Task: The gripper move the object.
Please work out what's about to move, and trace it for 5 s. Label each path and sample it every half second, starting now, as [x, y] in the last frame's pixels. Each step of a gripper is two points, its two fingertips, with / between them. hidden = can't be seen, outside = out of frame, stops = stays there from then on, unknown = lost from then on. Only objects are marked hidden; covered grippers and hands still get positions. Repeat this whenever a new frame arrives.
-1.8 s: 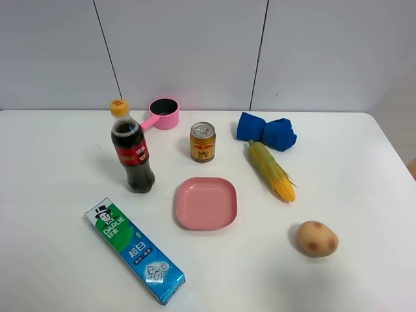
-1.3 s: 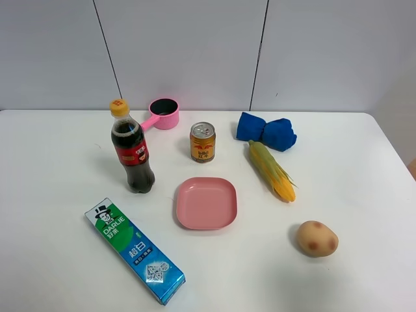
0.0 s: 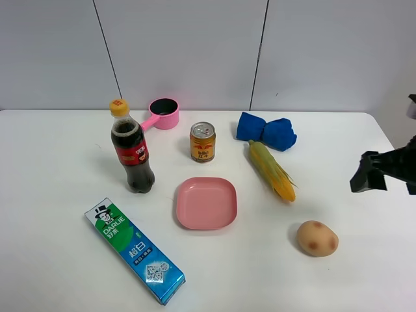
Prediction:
tan potato: [317, 239] [317, 239] [317, 239] [317, 239] [317, 239] [318, 239] [321, 217] [307, 159] [249, 151] [221, 166] [213, 177]
black robot gripper: [356, 190]/[411, 193] [328, 206]/[379, 204] [310, 225]/[357, 218] [307, 240]/[352, 232] [303, 244]/[346, 235] [306, 250]/[338, 241] [314, 225]/[332, 215] [299, 167]/[316, 156] [244, 158]/[258, 146] [217, 172]/[230, 161] [210, 183]/[222, 172]

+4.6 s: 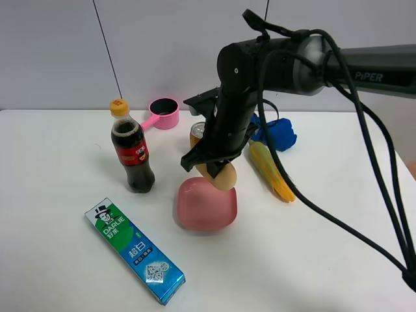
tan potato: [216, 171] [212, 180] [209, 190] [207, 195] stops
black robot gripper: [213, 177]/[225, 166] [209, 186]/[221, 174] [205, 196]/[218, 184] [201, 203]/[217, 189] [194, 206]/[219, 189] [199, 170]/[236, 150] [220, 111]/[262, 90] outside outside outside outside

